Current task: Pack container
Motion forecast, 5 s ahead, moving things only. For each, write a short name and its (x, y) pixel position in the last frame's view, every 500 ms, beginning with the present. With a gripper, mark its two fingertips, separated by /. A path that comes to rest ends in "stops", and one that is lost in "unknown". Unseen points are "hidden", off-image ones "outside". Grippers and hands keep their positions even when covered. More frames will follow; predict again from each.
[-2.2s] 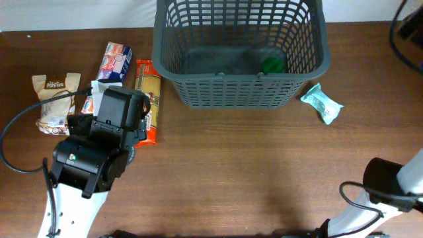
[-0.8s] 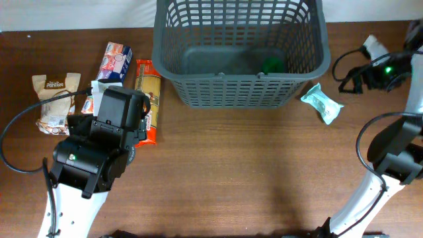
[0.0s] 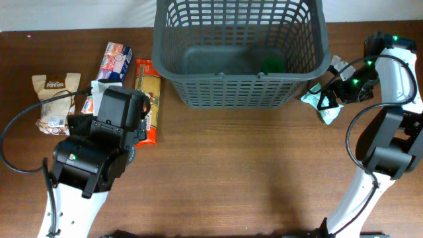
teal wipes packet: (322, 104) (322, 104) (322, 104) (322, 103) (321, 102) (321, 99) (369, 68) (397, 13) (291, 15) (267, 43) (257, 55)
robot's right gripper: (321, 108)/(344, 102) (323, 106)/(346, 100) (322, 106)/(344, 98) (317, 115)/(338, 107) (322, 110)/(327, 108) (326, 106)/(326, 106) (370, 76)/(370, 76) (388, 12)/(389, 12) (293, 16)/(293, 16) (265, 52)/(266, 52) (265, 68)/(266, 67)

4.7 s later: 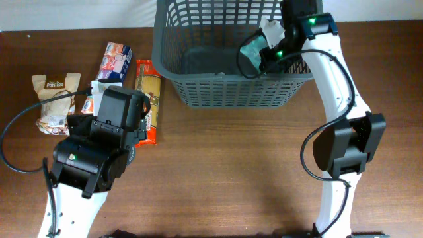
teal wipes packet: (257, 54) (257, 56) (247, 59) (247, 51) (252, 50) (248, 50) (255, 47) (249, 46) (253, 47) (246, 57) (225, 66)
robot's right gripper: (265, 66)/(265, 66) (261, 69)/(270, 65) (253, 71)/(278, 60) (252, 61)/(278, 50) (254, 59)/(282, 49) (248, 57)/(275, 50) (257, 55)/(286, 50) (249, 53)/(272, 50) (251, 53)/(280, 48) (253, 49)/(281, 44) (255, 48)/(284, 43)

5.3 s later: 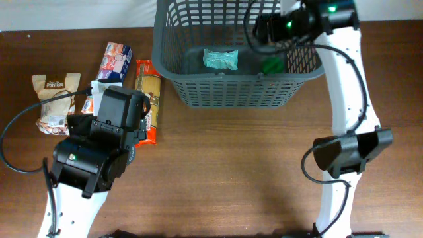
robot's left gripper: (85, 122)/(128, 117) (85, 122)/(128, 117) (85, 122)/(128, 117) (85, 122)/(128, 117) (85, 122)/(129, 117) (110, 122)/(152, 120) (112, 111)/(153, 105) (64, 100)/(99, 80) (79, 81)/(113, 73) (74, 72)/(110, 67) (72, 58)/(106, 56)
robot's right gripper: (257, 28)/(288, 22) outside outside (414, 50)/outside (399, 60)/outside stops

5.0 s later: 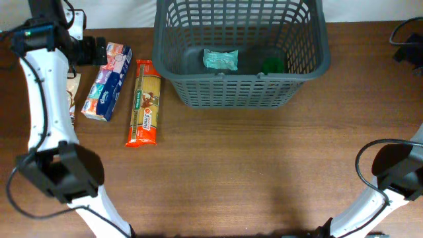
multicolour Kleenex tissue pack: (107, 81) (107, 81) (107, 81) (107, 82) (107, 79) (108, 73) (108, 66) (106, 15) (208, 8) (221, 25) (226, 38)
robot's left gripper: (72, 58)/(106, 56) (84, 74)/(113, 76) (78, 79)/(109, 80) (92, 83)/(120, 84) (99, 90)/(126, 90) (117, 90)/(120, 90) (110, 77)/(115, 76) outside outside (221, 16)/(228, 19) (221, 40)/(228, 43)

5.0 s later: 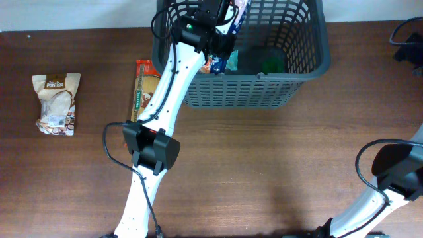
multicolour Kleenex tissue pack: (226, 38) (225, 48) (233, 62) (235, 66) stops
robot's left gripper: (221, 40)/(228, 43) (214, 39)/(234, 46) (203, 4)/(232, 13) outside (66, 31)/(111, 25) (112, 81)/(145, 77) (126, 107)/(155, 102) (142, 108)/(171, 108) (138, 112)/(168, 112) (129, 111)/(158, 109) (131, 113)/(160, 112)

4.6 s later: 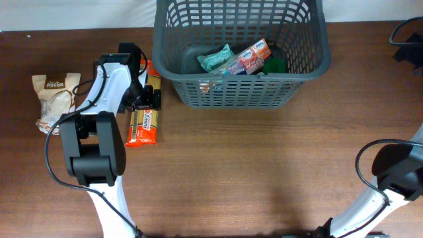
orange spaghetti packet: (145, 102) (145, 102) (145, 100) (118, 93) (147, 63) (189, 27) (213, 25) (217, 38) (223, 53) (226, 59) (226, 59)
robot's left gripper: (129, 111)/(158, 109) (132, 116)/(160, 114) (146, 112)/(147, 112) (127, 109)/(129, 109) (96, 30)/(99, 29) outside (213, 27)/(216, 28) (214, 44)/(217, 45) (206, 47)/(229, 53) (193, 15)/(228, 24) (64, 4)/outside

